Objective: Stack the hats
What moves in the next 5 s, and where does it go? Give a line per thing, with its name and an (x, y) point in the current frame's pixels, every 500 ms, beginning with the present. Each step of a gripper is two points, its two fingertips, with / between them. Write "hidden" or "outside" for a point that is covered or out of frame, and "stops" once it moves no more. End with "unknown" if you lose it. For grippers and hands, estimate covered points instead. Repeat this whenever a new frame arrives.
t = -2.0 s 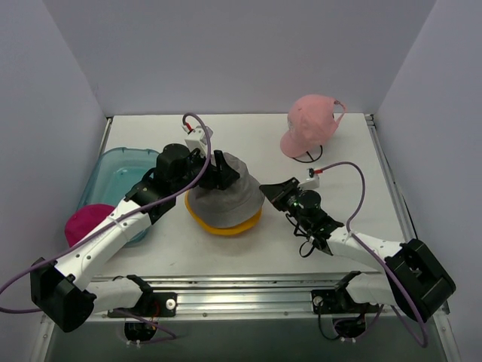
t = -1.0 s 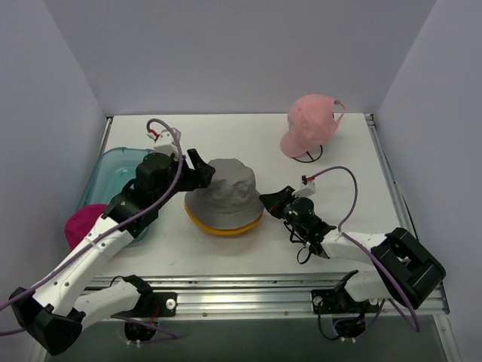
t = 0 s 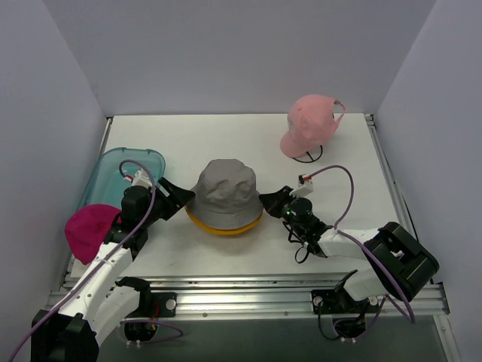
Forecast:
robot's left gripper: (182, 202)/(194, 192) (187, 202)/(194, 193) (191, 200)/(191, 200) (190, 202)/(190, 202) (191, 201)/(191, 201) (188, 198)/(189, 197) (178, 201)/(183, 197) (198, 222)/(205, 218) (165, 203)/(178, 193) (162, 196)/(179, 186) (182, 207)/(197, 198)
robot's right gripper: (261, 195)/(261, 195) (261, 195)/(261, 195) (261, 196)/(261, 196) (261, 197)/(261, 197) (258, 198)/(258, 198) (260, 198)/(260, 198) (264, 200)/(268, 201) (243, 223)/(247, 223) (238, 219)/(243, 218) (228, 225)/(233, 223) (244, 217)/(249, 216)

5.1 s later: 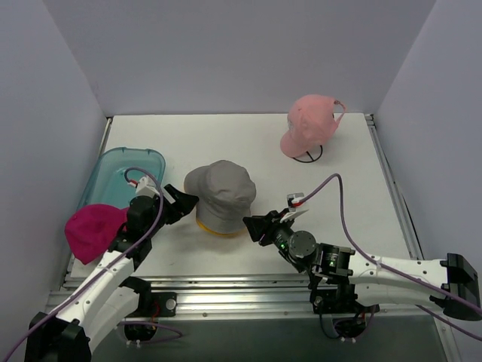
magenta baseball cap: (100, 230) (100, 230) (100, 230) (101, 230) (103, 229) (104, 222) (100, 194) (113, 181) (119, 178) (135, 169) (177, 157)
robot's left gripper: (183, 206)/(198, 197) (188, 208)/(200, 199) (160, 196)/(177, 184) (102, 197)/(123, 181) (87, 222)/(108, 207) (96, 223)/(97, 222) (92, 191)/(92, 191) (102, 175)/(102, 175) (107, 167)/(107, 167) (122, 154)/(122, 154) (178, 147)/(178, 147)
robot's right gripper: (245, 218)/(250, 217) (244, 220)/(249, 219) (246, 219)/(252, 218) (251, 221)/(257, 219) (253, 221)/(260, 219) (253, 222)/(260, 220) (227, 195)/(238, 193) (205, 185)/(216, 180) (189, 186)/(200, 180) (191, 190)/(202, 182) (213, 152)/(223, 142)

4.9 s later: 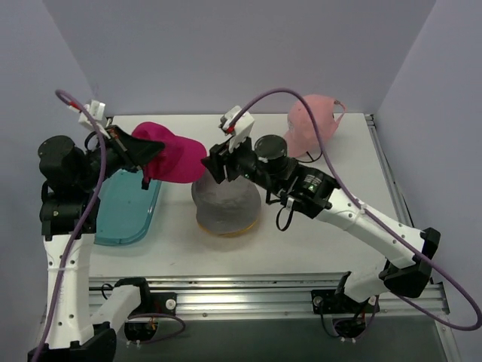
magenta baseball cap: (168, 154) (199, 167) (207, 192) (212, 204) (216, 200) (239, 190) (278, 138) (328, 106) (336, 87) (324, 93) (316, 106)
robot's left gripper: (163, 143)/(163, 143) (188, 154)/(188, 155) (198, 178)/(198, 178) (205, 192)/(205, 192) (209, 187)/(209, 187) (207, 179)/(210, 186) (170, 156)/(193, 157) (169, 173)/(196, 170) (179, 187)/(203, 186) (179, 189)/(202, 188) (179, 191)/(201, 190)
robot's right gripper: (203, 159)/(214, 149) (217, 175)/(223, 159) (222, 178)/(228, 161) (215, 188)/(218, 171) (217, 181)/(217, 181) (234, 167)/(234, 167) (282, 118)/(282, 118) (321, 88)/(321, 88) (339, 67)/(339, 67) (318, 72)/(318, 72) (299, 84)/(299, 84)

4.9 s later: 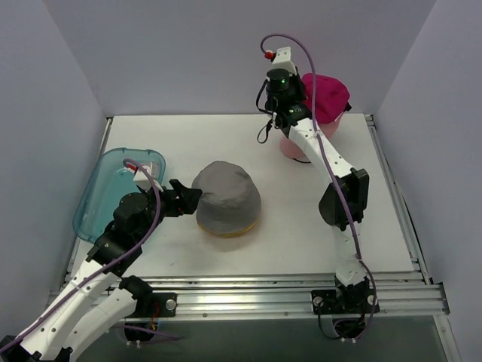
grey bucket hat: (226, 197) (226, 197) (226, 197) (226, 197) (226, 197) (226, 197) (226, 197) (226, 197) (226, 197) (221, 188) (212, 171)
yellow bucket hat: (227, 204) (227, 204) (227, 204) (227, 204) (227, 204) (227, 204) (227, 204) (227, 204) (227, 204) (222, 198) (213, 183)
magenta baseball cap: (317, 104) (312, 111) (308, 116) (307, 120) (306, 123) stops
robot's left gripper: (179, 191)/(201, 190) (177, 191)/(199, 190) (177, 191)/(199, 191) (176, 192)/(198, 191) (178, 190)/(201, 189) (179, 147)/(206, 147) (161, 163)/(187, 164) (167, 162)/(192, 160) (158, 175)/(180, 168) (159, 171)/(178, 166) (157, 174)/(176, 172)
robot's right gripper: (302, 83)/(302, 83) (293, 93)/(293, 93) (287, 99)/(293, 98) (311, 82)/(319, 83) (340, 86)/(347, 89) (315, 101)/(327, 104) (268, 137)/(292, 138) (241, 205)/(264, 197) (224, 223)/(249, 212) (214, 215)/(239, 205) (202, 189)/(226, 180)

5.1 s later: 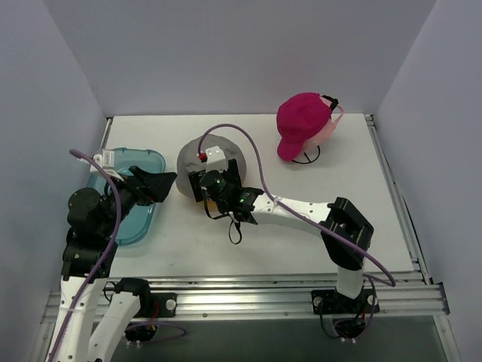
grey bucket hat: (212, 168) (209, 153) stops
yellow bucket hat: (212, 179) (209, 163) stops
magenta baseball cap: (304, 124) (304, 124) (304, 124) (304, 124) (304, 124) (303, 124) (303, 126) (304, 136) (302, 154) (300, 166) (304, 167)
light pink baseball cap: (310, 128) (310, 128) (310, 128) (310, 128) (310, 128) (309, 128) (309, 131) (309, 140) (307, 158) (307, 171) (310, 173)
black wire hat stand: (304, 147) (304, 147) (304, 147) (304, 147) (304, 147) (304, 147) (304, 148) (305, 156) (303, 174) (303, 187) (303, 190)
robot's left gripper: (156, 174)/(175, 172) (158, 174)/(176, 171) (189, 169)/(211, 169) (197, 187)/(221, 191) (195, 186)/(219, 190) (196, 187)/(220, 191) (196, 187)/(220, 191) (196, 182)/(221, 187) (224, 185)/(250, 194) (247, 191)/(274, 203) (272, 179)/(297, 189)
robot's right gripper: (200, 183)/(224, 175) (199, 163)/(222, 156) (223, 162)/(248, 155) (309, 120)/(333, 130) (333, 90)/(354, 102) (315, 83)/(338, 89) (306, 99)/(328, 104) (305, 111)/(325, 117) (304, 130)/(323, 139) (311, 139)/(332, 151) (340, 136)/(358, 147)

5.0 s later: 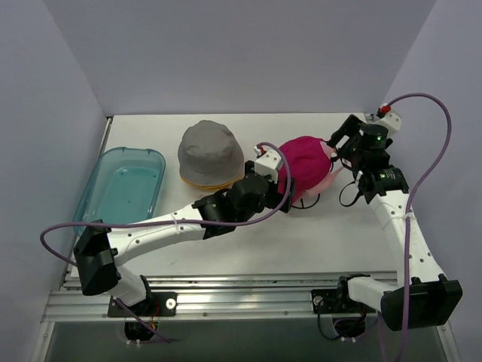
robot's left gripper: (269, 180)/(295, 191) (280, 165)/(303, 174) (287, 165)/(309, 172) (288, 167)/(309, 174) (281, 171)/(302, 178) (277, 164)/(299, 171) (276, 163)/(298, 170) (277, 154)/(298, 159) (282, 158)/(295, 161) (292, 160)/(292, 160) (286, 155)/(286, 155)
robot's right gripper: (335, 135)/(354, 147) (338, 146)/(351, 155) (340, 153)/(345, 158) (337, 151)/(341, 154) (337, 149)/(338, 149) (342, 143)/(342, 143) (340, 138)/(340, 138) (333, 142)/(333, 142) (334, 141)/(334, 141) (329, 138)/(329, 138) (318, 133)/(318, 133)

